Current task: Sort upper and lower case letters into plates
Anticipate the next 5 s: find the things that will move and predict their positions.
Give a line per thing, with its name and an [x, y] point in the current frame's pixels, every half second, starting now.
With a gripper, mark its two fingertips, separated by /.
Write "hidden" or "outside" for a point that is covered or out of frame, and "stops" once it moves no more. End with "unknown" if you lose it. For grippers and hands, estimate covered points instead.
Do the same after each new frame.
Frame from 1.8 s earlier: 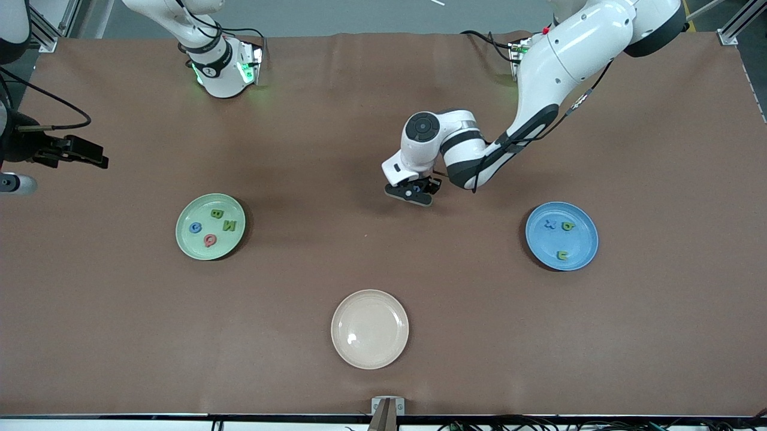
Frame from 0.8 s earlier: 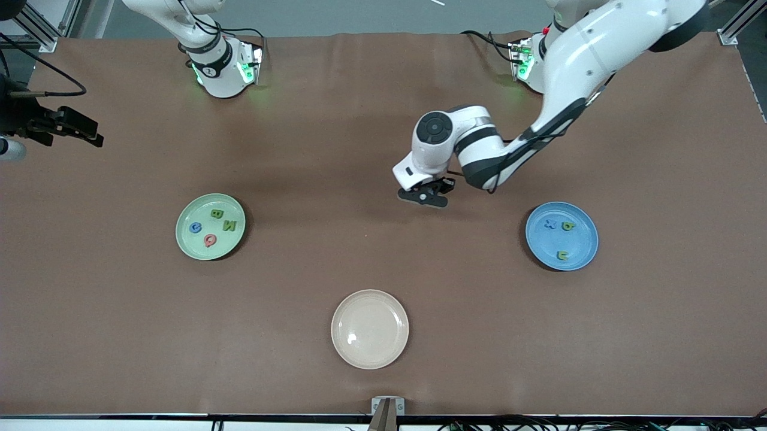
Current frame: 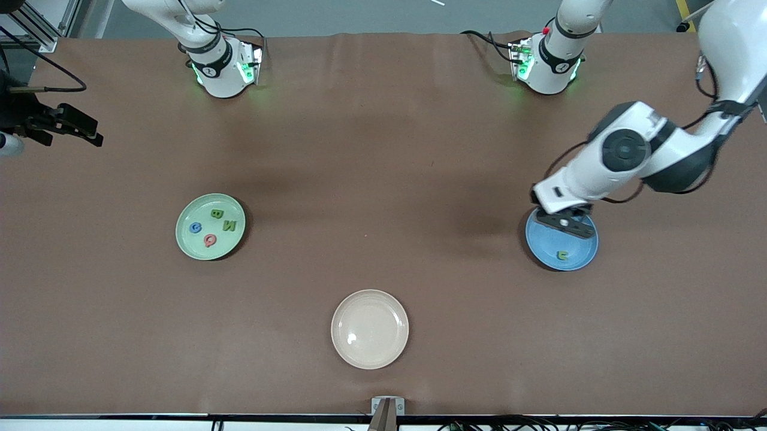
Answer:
robot's left gripper: [542, 207]/[557, 212] [574, 234]/[589, 238] [568, 243]/[582, 247] [562, 245]/[576, 249] [563, 247]/[577, 251] [556, 244]/[585, 252] [572, 229]/[612, 238] stops

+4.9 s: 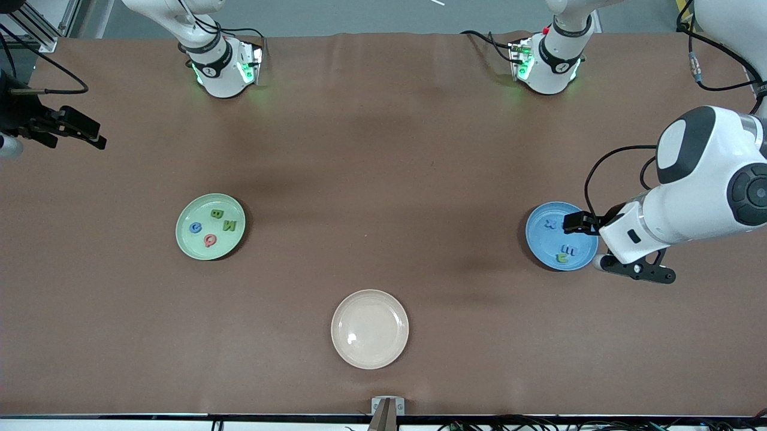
robot's left gripper: [567, 230]/[607, 238] [570, 230]/[610, 237] [571, 231]/[612, 236] [577, 230]/[617, 235] [580, 230]/[620, 234] [662, 158]/[711, 156] [661, 160]/[708, 155] [667, 172]/[715, 168] [648, 182]/[698, 180] stops
robot's right gripper: [59, 144]/[104, 145] [58, 144]/[103, 145] [57, 146]/[102, 148] [55, 147]/[100, 148] [61, 147]/[107, 148] [66, 147]/[112, 148] [65, 146]/[110, 147] [62, 140]/[107, 142] [62, 138]/[107, 140] [56, 134]/[100, 137] [46, 131]/[92, 133]

